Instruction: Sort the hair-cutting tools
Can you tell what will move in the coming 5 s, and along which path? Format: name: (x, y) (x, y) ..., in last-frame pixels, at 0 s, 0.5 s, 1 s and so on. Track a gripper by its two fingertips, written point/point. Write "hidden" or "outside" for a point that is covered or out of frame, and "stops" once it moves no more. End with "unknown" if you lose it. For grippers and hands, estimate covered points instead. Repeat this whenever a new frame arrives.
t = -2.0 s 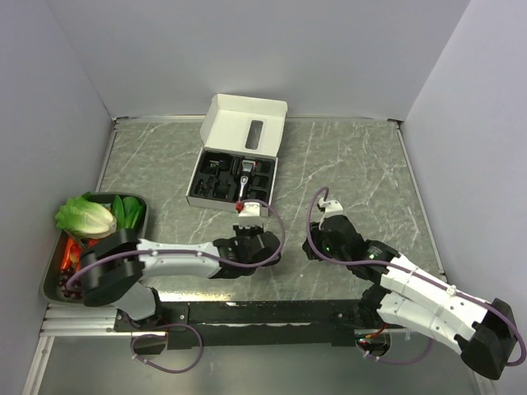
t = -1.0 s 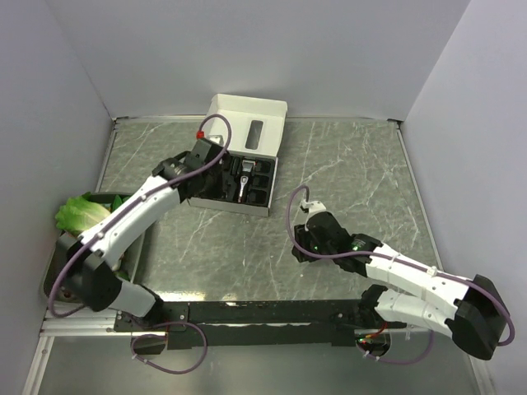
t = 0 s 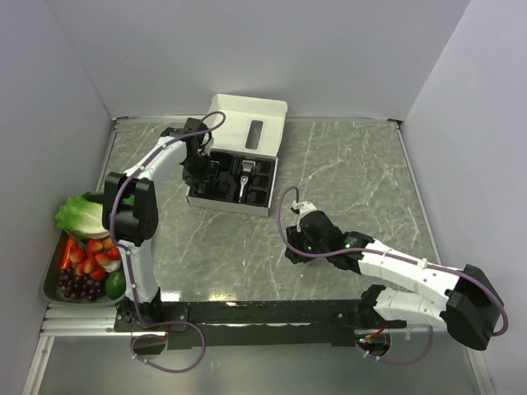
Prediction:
robot's left gripper: (201, 191)/(203, 191) (198, 190)/(200, 190) (198, 192)/(200, 192) (197, 191)/(202, 192) (196, 191)/(201, 191) (194, 191)/(202, 192) (194, 190)/(201, 191) (200, 189)/(202, 190) (200, 195)/(202, 195) (201, 194)/(203, 194) (197, 175)/(199, 175)
robot's right gripper: (285, 254)/(294, 251) (282, 258)/(290, 255) (281, 260)/(290, 256) (280, 260)/(290, 256) (279, 261)/(289, 257) (278, 261)/(289, 257) (278, 262)/(288, 257) (276, 263)/(287, 259) (276, 263)/(287, 259) (276, 262)/(288, 258) (277, 243)/(288, 240)

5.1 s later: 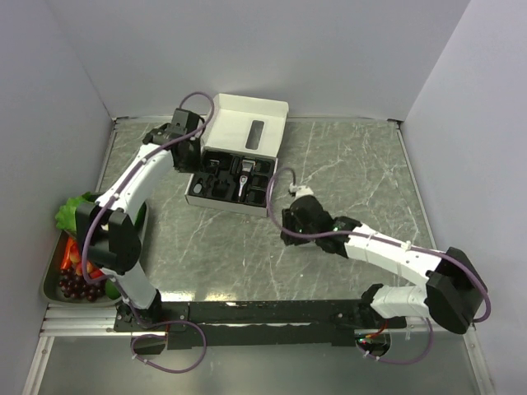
white hair clipper box: (238, 156) (238, 156) (239, 155) (238, 157) (241, 163) (245, 179) (247, 185) stops
small grey oil bottle: (198, 188) (198, 188) (200, 190) (206, 196) (217, 207) (221, 229) (219, 235) (219, 236) (219, 236) hidden hidden
robot's left gripper: (193, 172)/(195, 172) (184, 171)/(184, 171) (187, 187)/(187, 187) (193, 201)/(193, 201) (203, 212)/(203, 212) (205, 233)/(205, 233) (202, 231)/(206, 231) (202, 221)/(208, 220) (186, 222)/(192, 220) (174, 225)/(180, 223) (174, 226)/(180, 224)
robot's right gripper: (282, 235)/(290, 234) (291, 213)/(291, 213) (278, 203)/(278, 203) (280, 204)/(280, 204) (290, 204)/(290, 204) (298, 226)/(298, 226) (299, 234)/(300, 234) (268, 232)/(281, 228) (229, 239)/(242, 233) (213, 237)/(226, 231) (214, 237)/(225, 233)

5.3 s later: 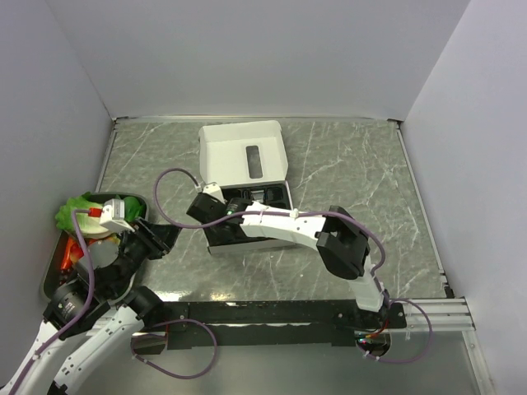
robot's right gripper: (214, 237)/(223, 233) (217, 237)/(222, 235) (216, 235)/(221, 233) (218, 231)/(223, 229) (215, 233)/(220, 231) (215, 235)/(220, 234) (214, 236)/(222, 233) (214, 234)/(224, 231) (210, 227)/(210, 227) (216, 222)/(216, 222) (216, 228)/(216, 228)

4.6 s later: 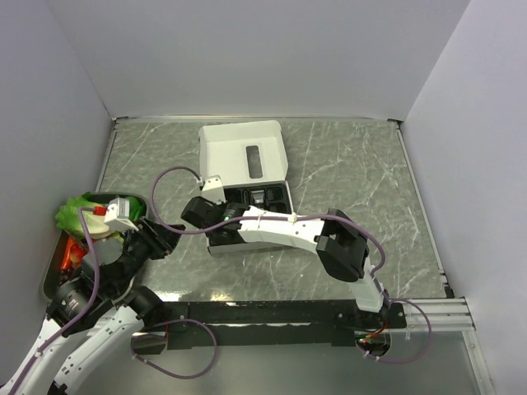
robot's left gripper: (176, 227)/(183, 225) (176, 227)/(183, 225) (176, 227)/(183, 225) (177, 226)/(184, 224) (184, 223)/(193, 220) (190, 182)/(206, 174) (178, 158)/(178, 157) (203, 165)/(203, 165) (207, 165)/(207, 165) (211, 162)/(211, 162) (208, 151)/(208, 151)
robot's right gripper: (216, 223)/(216, 223) (214, 229)/(214, 229) (214, 228)/(214, 228) (215, 224)/(215, 224) (256, 189)/(261, 189) (303, 164)/(313, 166) (317, 169)/(317, 169) (304, 166)/(304, 166) (284, 163)/(284, 163) (268, 157)/(268, 157) (268, 163)/(268, 163)

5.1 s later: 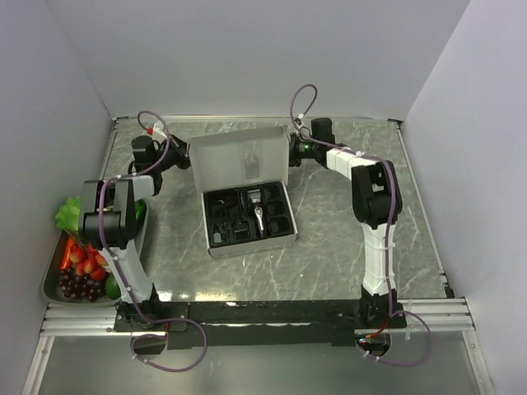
white hair clipper box: (245, 191) (246, 205) (246, 203) (246, 203) (246, 204) (247, 205) (248, 209) (249, 219) (249, 221) stops
robot's left gripper: (208, 151)/(208, 151) (205, 163)/(205, 163) (192, 172)/(192, 172) (191, 182)/(191, 182) (192, 188)/(192, 188) (197, 194)/(197, 194) (200, 198)/(200, 198) (197, 213)/(197, 213) (201, 207)/(201, 207) (210, 234)/(210, 234) (212, 231)/(212, 231)
robot's right gripper: (268, 163)/(268, 163) (274, 171)/(274, 171) (291, 176)/(291, 176) (293, 180)/(293, 180) (287, 183)/(287, 183) (286, 186)/(286, 186) (288, 191)/(288, 191) (294, 200)/(294, 200) (299, 192)/(299, 192) (291, 225)/(291, 225) (290, 223)/(290, 223)

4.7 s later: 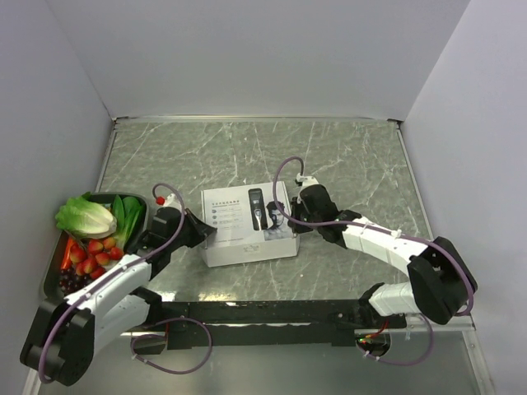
white hair clipper box: (249, 224) (249, 224) (249, 224) (250, 223) (255, 211) (259, 202) stops
robot's left gripper: (214, 230)/(214, 230) (204, 233)/(205, 233) (194, 245)/(194, 245) (203, 227)/(203, 227) (213, 207)/(213, 207) (215, 197)/(215, 197) (210, 207)/(214, 205) (210, 210)/(213, 208) (208, 221)/(211, 219) (207, 224)/(211, 222) (207, 227)/(211, 225)
robot's right gripper: (289, 223)/(289, 223) (296, 227)/(305, 226) (304, 234)/(310, 233) (303, 223)/(303, 223) (300, 223)/(300, 223) (303, 214)/(307, 214) (303, 204)/(310, 204) (303, 206)/(310, 205) (303, 208)/(311, 208) (302, 217)/(310, 217) (300, 223)/(307, 223)

